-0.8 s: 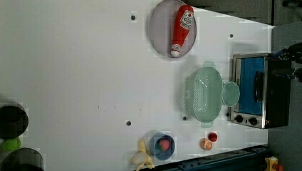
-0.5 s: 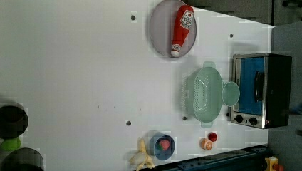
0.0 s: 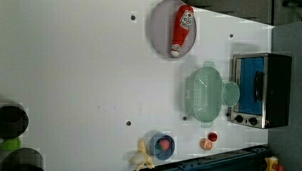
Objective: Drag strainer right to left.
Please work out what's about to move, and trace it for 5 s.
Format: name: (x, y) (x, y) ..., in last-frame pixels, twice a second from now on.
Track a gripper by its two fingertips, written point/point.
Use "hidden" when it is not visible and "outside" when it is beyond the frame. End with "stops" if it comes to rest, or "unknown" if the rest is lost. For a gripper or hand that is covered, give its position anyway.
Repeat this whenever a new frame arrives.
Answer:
green oval strainer: (205, 94) (205, 94) (205, 94) (205, 94) (201, 93) (193, 93) (182, 95) (168, 94) (156, 91) (137, 89) (120, 88)
black robot gripper: outside (217, 95)/(225, 115) (210, 86)/(215, 105) (199, 79)/(199, 99) (191, 81)/(192, 101) (182, 84)/(184, 104) (170, 85)/(172, 107) (156, 84)/(158, 105) (142, 79)/(145, 101) (125, 76)/(127, 99) (109, 74)/(109, 98)

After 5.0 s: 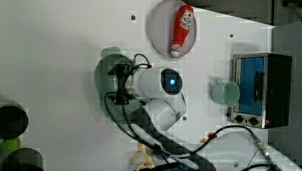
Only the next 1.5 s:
green oval strainer: (121, 88) (117, 89) stops
black robot gripper: (109, 73)/(109, 97) (103, 84)/(107, 109) (123, 83)/(133, 108) (228, 65)/(231, 93)

